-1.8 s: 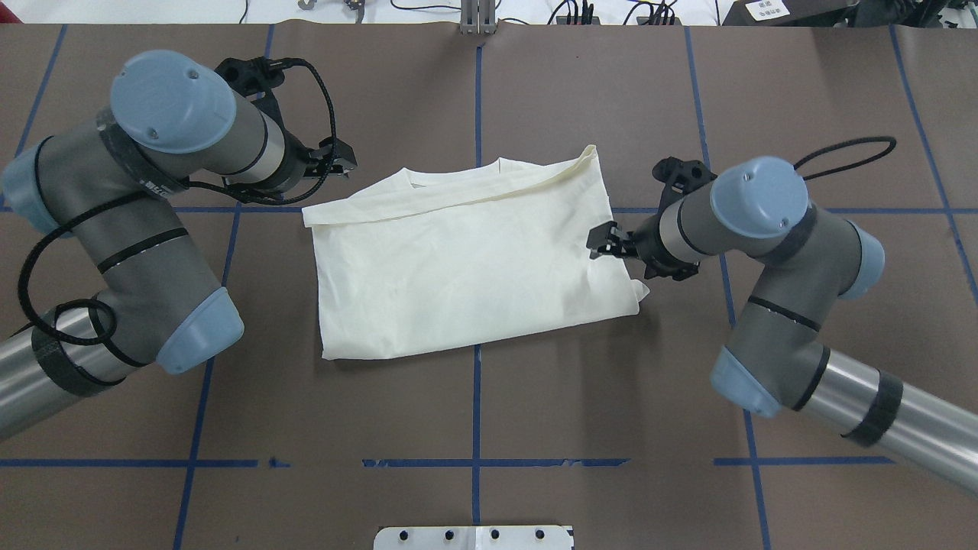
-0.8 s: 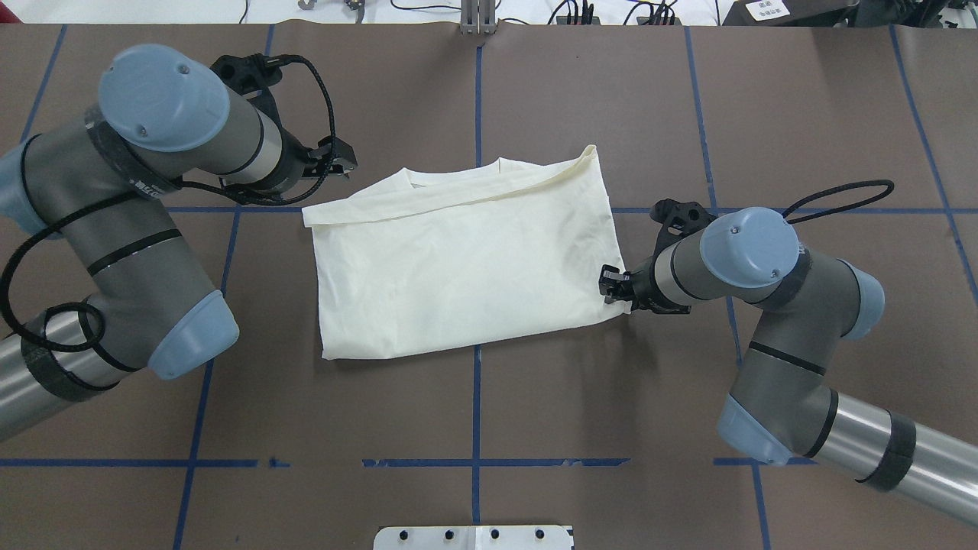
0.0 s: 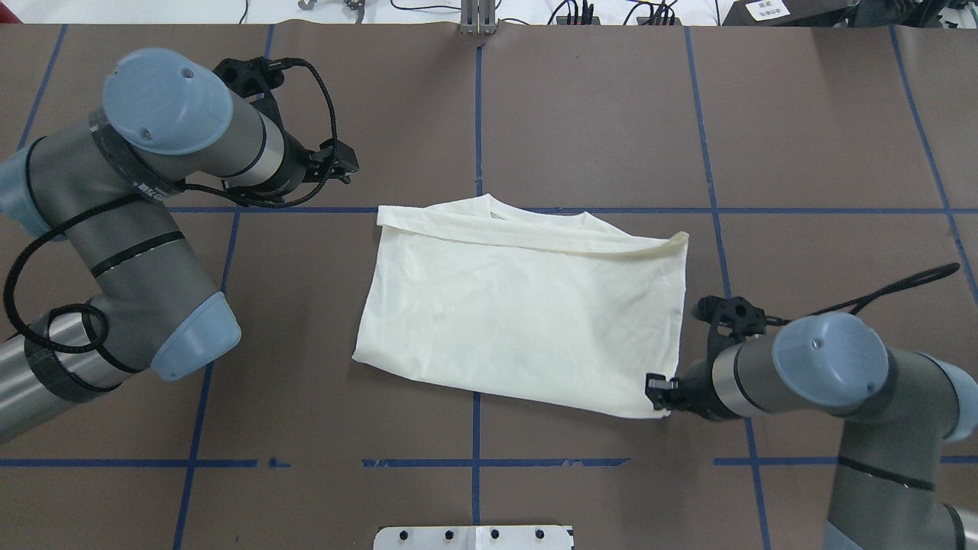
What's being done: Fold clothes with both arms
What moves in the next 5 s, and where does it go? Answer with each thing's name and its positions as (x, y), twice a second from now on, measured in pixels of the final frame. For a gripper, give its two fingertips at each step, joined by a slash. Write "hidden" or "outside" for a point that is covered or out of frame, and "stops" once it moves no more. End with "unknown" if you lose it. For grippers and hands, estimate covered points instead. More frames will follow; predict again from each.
cream T-shirt: (526, 312) (570, 369) (575, 374) (575, 374) (575, 374) (570, 375) (542, 364) (504, 333) (479, 292) (466, 264) (466, 264)
robot's left gripper: (284, 196)/(345, 177) (287, 200)/(347, 181) (331, 277)/(387, 251) (378, 385)/(425, 353) (382, 403)/(417, 379) (397, 386)/(398, 384) (379, 341)/(381, 340) (349, 236)/(351, 235) (384, 162)/(385, 161) (388, 135)/(394, 133) (359, 116)/(398, 104)
robot's right gripper: (655, 401)/(658, 401) (682, 517)/(689, 518) (640, 454)/(696, 467) (632, 376)/(689, 396) (620, 363)/(677, 385) (619, 363)/(675, 384) (620, 363)/(676, 384) (621, 362)/(678, 384) (624, 362)/(680, 383) (623, 360)/(679, 381) (597, 340)/(653, 360)

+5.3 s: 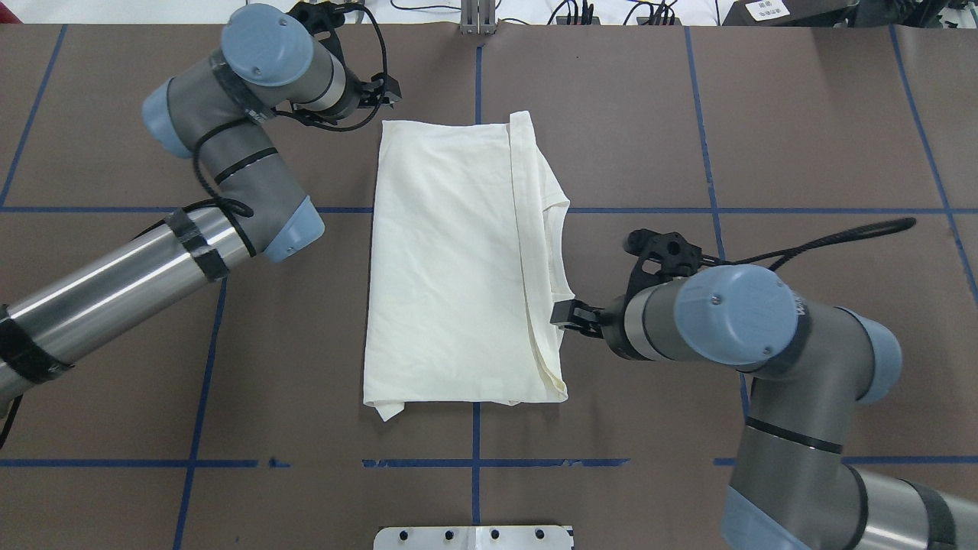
robot's left gripper: (328, 122)/(381, 110) (299, 139)/(358, 129) (300, 141)/(360, 131) (300, 144)/(360, 134) (302, 146)/(361, 136) (304, 151)/(363, 140) (309, 158)/(368, 148) (311, 158)/(370, 148) (312, 157)/(371, 148) (320, 237)/(375, 214) (371, 367)/(417, 327)
robot's right gripper: (556, 321)/(616, 336) (520, 328)/(580, 327) (530, 354)/(588, 346) (538, 368)/(595, 358) (546, 371)/(602, 361) (567, 361)/(623, 349) (593, 350)/(649, 338) (583, 321)/(641, 308) (545, 264)/(600, 252) (535, 259)/(592, 249) (544, 272)/(603, 264)

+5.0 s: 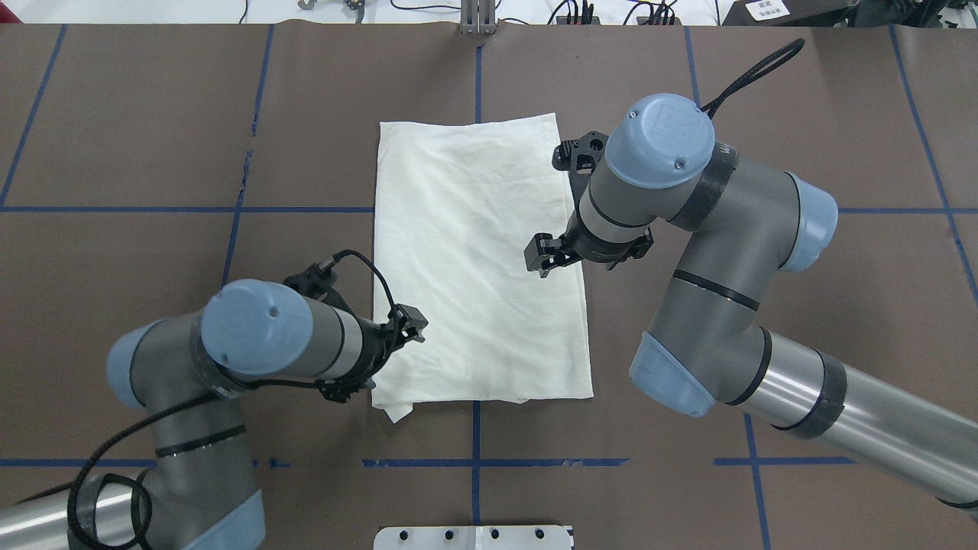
robot's left gripper: (373, 376)/(418, 335) (367, 415)/(412, 372) (365, 423)/(408, 383) (369, 415)/(398, 388) (380, 405)/(389, 397) (385, 402)/(386, 401) stops
robot's right gripper: (544, 272)/(604, 264) (542, 272)/(603, 265) (542, 271)/(603, 265) (542, 271)/(603, 265) (543, 270)/(604, 263) (546, 271)/(606, 266) (531, 313)/(593, 323) (511, 361)/(567, 388) (512, 378)/(566, 406) stops

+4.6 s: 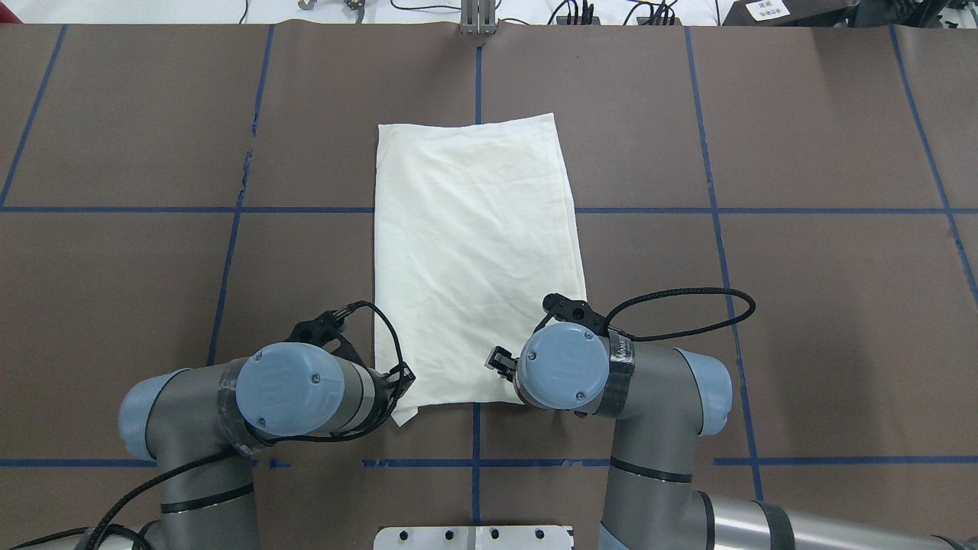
cream T-shirt: (478, 263) (478, 263) (478, 263) (478, 263) (478, 263) (478, 263) (478, 263) (478, 263) (480, 266) (484, 277) (482, 306)
robot's right gripper: (508, 372)/(560, 399) (517, 372)/(569, 400) (527, 382)/(579, 409) (525, 383)/(578, 410) (521, 380)/(573, 408) (521, 381)/(573, 408) (522, 382)/(573, 409) (526, 386)/(563, 405) (533, 389)/(552, 399) (539, 387)/(540, 388) (527, 384)/(528, 385)

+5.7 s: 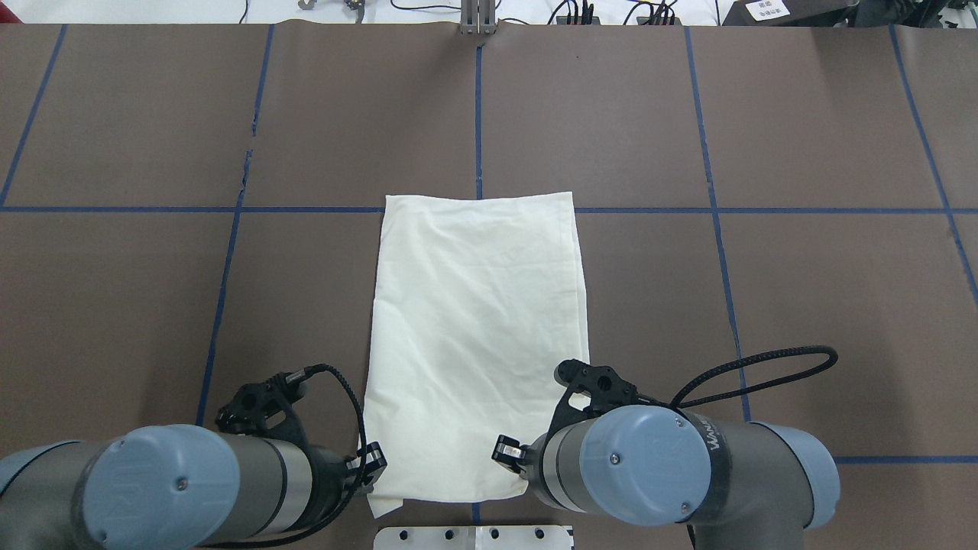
cream T-shirt: (478, 350) (480, 329) (481, 308) (478, 287) (475, 269) (474, 256) (474, 243) stops
robot's left gripper: (368, 483)/(370, 482) (392, 471)/(394, 470) (390, 356)/(392, 355) (403, 275)/(404, 274) (380, 230)/(381, 229) (396, 214)/(397, 213) (387, 196)/(389, 195) (361, 159)/(392, 137) (328, 154)/(377, 127) (364, 230)/(411, 202) (386, 266)/(432, 238)
robot's right gripper: (526, 467)/(527, 468) (530, 429)/(532, 430) (537, 330)/(538, 331) (509, 250)/(510, 250) (509, 221)/(510, 222) (502, 205)/(503, 206) (503, 191)/(505, 192) (486, 158)/(518, 176) (480, 151)/(528, 174) (503, 136)/(556, 156) (541, 120)/(596, 139)

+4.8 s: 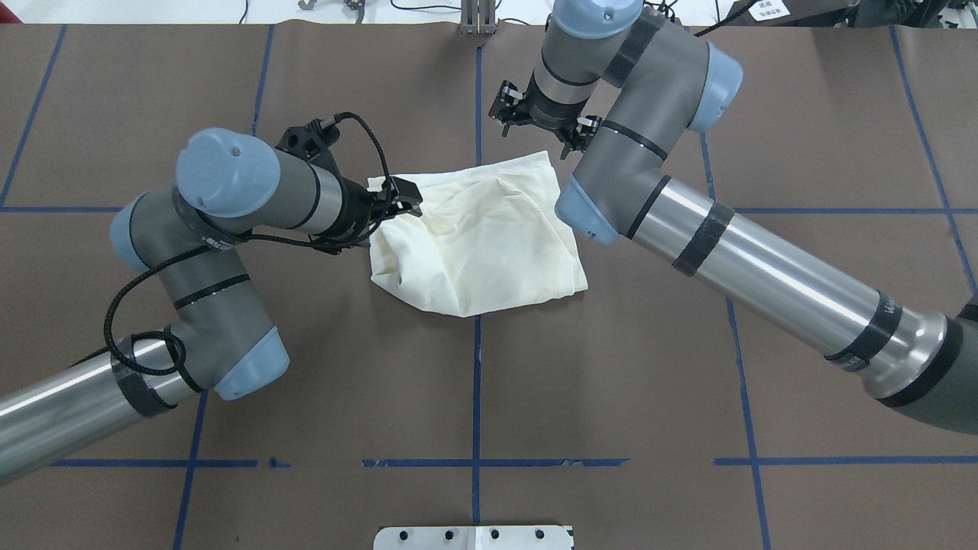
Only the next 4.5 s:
cream T-shirt: (474, 238) (474, 238) (475, 239) (475, 246) (463, 267) (458, 290) (457, 297) stops
robot's left gripper: (382, 259)/(429, 231) (390, 270)/(435, 243) (403, 274)/(447, 248) (410, 301)/(454, 277) (420, 363)/(467, 343) (436, 389)/(485, 371) (446, 412)/(496, 396) (453, 436)/(504, 422) (399, 375)/(448, 359) (280, 314)/(327, 303)
robot's right gripper: (526, 125)/(581, 145) (551, 115)/(606, 135) (555, 115)/(610, 135) (557, 116)/(612, 136) (559, 118)/(614, 138) (560, 119)/(614, 139) (560, 118)/(615, 137) (563, 117)/(617, 137) (580, 126)/(636, 144) (651, 147)/(708, 160)

